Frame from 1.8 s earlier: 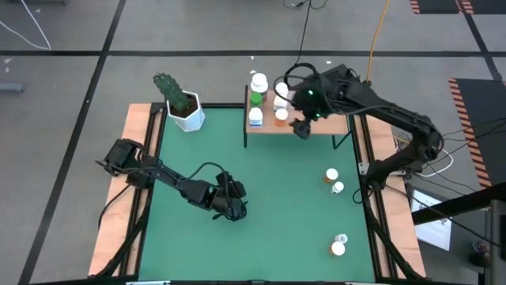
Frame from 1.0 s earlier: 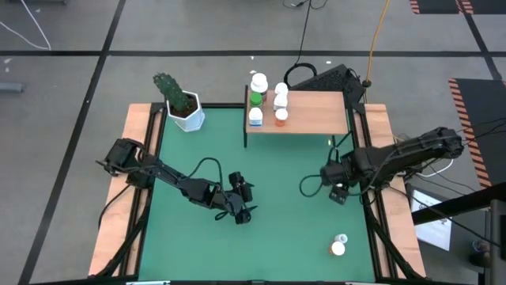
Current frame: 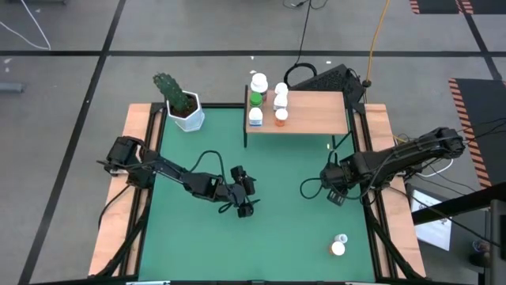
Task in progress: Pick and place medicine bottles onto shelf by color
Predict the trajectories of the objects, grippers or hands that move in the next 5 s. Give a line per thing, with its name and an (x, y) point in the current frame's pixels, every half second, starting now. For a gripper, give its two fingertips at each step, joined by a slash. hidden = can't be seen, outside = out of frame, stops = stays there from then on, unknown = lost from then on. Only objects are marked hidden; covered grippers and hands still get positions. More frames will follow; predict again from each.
small white medicine bottle: hidden (317, 194) (296, 121) hidden hidden hidden (297, 97) stops
orange pill bottle with white cap: hidden hidden (330, 176) (330, 176) (330, 176) (330, 176) (330, 176) (330, 176) hidden (330, 176) (325, 167)
robot's left gripper: (256, 180)/(260, 199) (256, 180)/(258, 199) (260, 170)/(263, 188) (259, 160)/(263, 178) (260, 158)/(265, 176) (260, 158)/(264, 176) (260, 157)/(264, 175) (270, 180)/(270, 201) stops
robot's right gripper: (337, 190)/(340, 184) (322, 193)/(324, 188) (300, 122)/(304, 116) (302, 101)/(305, 96) (300, 99)/(304, 93) (298, 100)/(305, 91) (303, 129)/(308, 120) (312, 185)/(314, 175) (324, 179)/(329, 166) (328, 179)/(338, 167) (326, 179)/(334, 171)

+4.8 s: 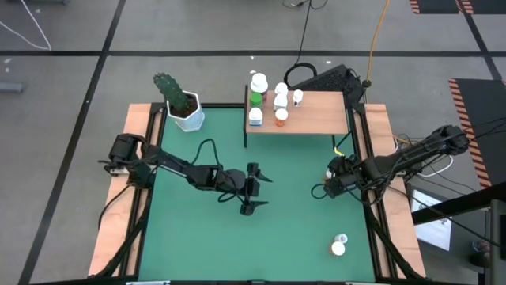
orange pill bottle with white cap: (330, 176) (317, 153) (304, 131) (299, 112) (299, 105) stops
robot's left gripper: (272, 182)/(269, 202) (267, 183)/(265, 203) (266, 184)/(265, 203) (266, 183)/(265, 203) (265, 184)/(264, 203) (265, 184)/(263, 203) (264, 184)/(263, 203) (272, 197)/(265, 217) (275, 188)/(268, 209) stops
robot's right gripper: (326, 180)/(336, 169) (310, 186)/(314, 178) (300, 134)/(305, 126) (294, 110)/(299, 103) (295, 108)/(301, 101) (295, 109)/(302, 99) (312, 125)/(317, 112) (333, 182)/(336, 169) (351, 218)/(357, 207) (345, 240)/(349, 231) (335, 236)/(343, 231)

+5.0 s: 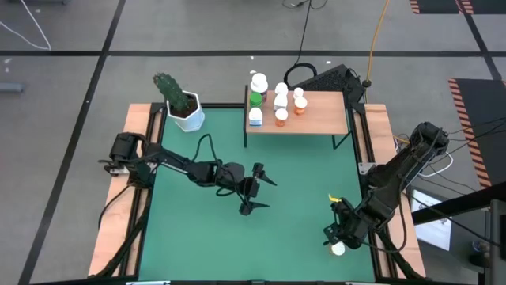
robot's right gripper: (335, 236)/(343, 231) (338, 237)/(347, 235) (338, 238)/(347, 234) (336, 240)/(349, 237) (340, 240)/(349, 238) (325, 228)/(331, 225) (313, 155)/(319, 151) (301, 119)/(307, 118) (297, 121)/(303, 120) (302, 116)/(307, 115) (300, 116)/(310, 113)

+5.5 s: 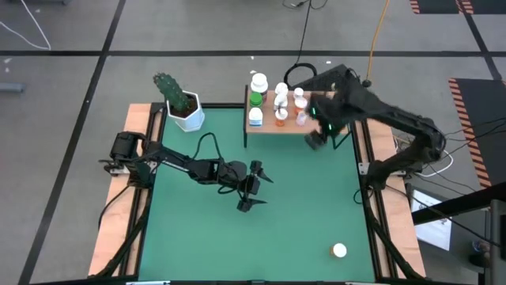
orange pill bottle with white cap: (338, 250) (338, 250) (338, 250) (338, 250) (338, 250) (338, 250) hidden hidden (322, 120) (320, 115) (318, 108)
robot's left gripper: (273, 183)/(267, 202) (269, 188)/(264, 207) (268, 197)/(263, 217) (261, 212)/(258, 234) (261, 213)/(259, 234) (262, 212)/(260, 233) (262, 212)/(260, 233) (263, 210)/(261, 231) (264, 207)/(262, 228) (262, 202)/(261, 222) (259, 203)/(258, 224)
robot's right gripper: (316, 142)/(325, 135) (308, 233)/(311, 222) (334, 256)/(338, 249) (351, 251)/(356, 241) (339, 256)/(350, 239) (339, 256)/(346, 243) (341, 254)/(345, 244) (331, 241)/(335, 232) (324, 155)/(332, 151) (315, 100)/(323, 99) (314, 103)/(323, 101)

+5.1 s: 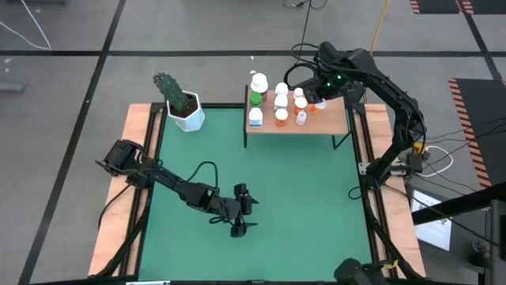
robot's left gripper: (259, 203)/(258, 224) (259, 203)/(258, 224) (259, 201)/(260, 220) (238, 187)/(238, 188) (215, 172)/(215, 173) (209, 171)/(209, 171) (204, 168)/(204, 169) (201, 177)/(201, 177) (202, 169)/(202, 169) stops
robot's right gripper: (313, 103)/(323, 101) (314, 107)/(325, 104) (320, 117)/(329, 111) (303, 163)/(303, 161) (310, 168)/(310, 168) (315, 170)/(315, 170) (317, 170)/(317, 170) (317, 173)/(317, 173) (317, 172)/(317, 172) (317, 167)/(317, 167) (318, 166)/(318, 166)

